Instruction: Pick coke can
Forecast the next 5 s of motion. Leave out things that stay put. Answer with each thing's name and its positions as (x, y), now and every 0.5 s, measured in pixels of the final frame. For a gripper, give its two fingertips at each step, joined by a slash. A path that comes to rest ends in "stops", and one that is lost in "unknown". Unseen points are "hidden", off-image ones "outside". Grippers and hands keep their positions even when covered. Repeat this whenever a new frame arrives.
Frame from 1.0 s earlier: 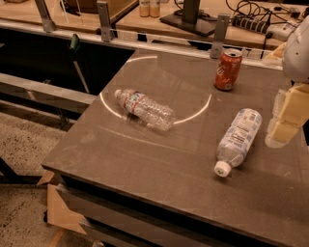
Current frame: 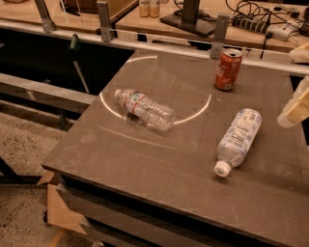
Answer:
red coke can: (228, 69) (228, 69) (228, 69) (228, 69) (228, 69) (228, 69) (228, 69) (228, 69) (228, 69) (229, 66) (229, 63)
robot gripper: (282, 122)/(292, 55) (283, 110)/(299, 54) (277, 110)/(288, 56) (266, 109)/(288, 67) (255, 108)/(288, 77) (250, 86)/(293, 57) (248, 71)/(296, 47) (238, 71)/(280, 49) (225, 75)/(251, 54) (220, 73)/(241, 55) (215, 71)/(231, 55)

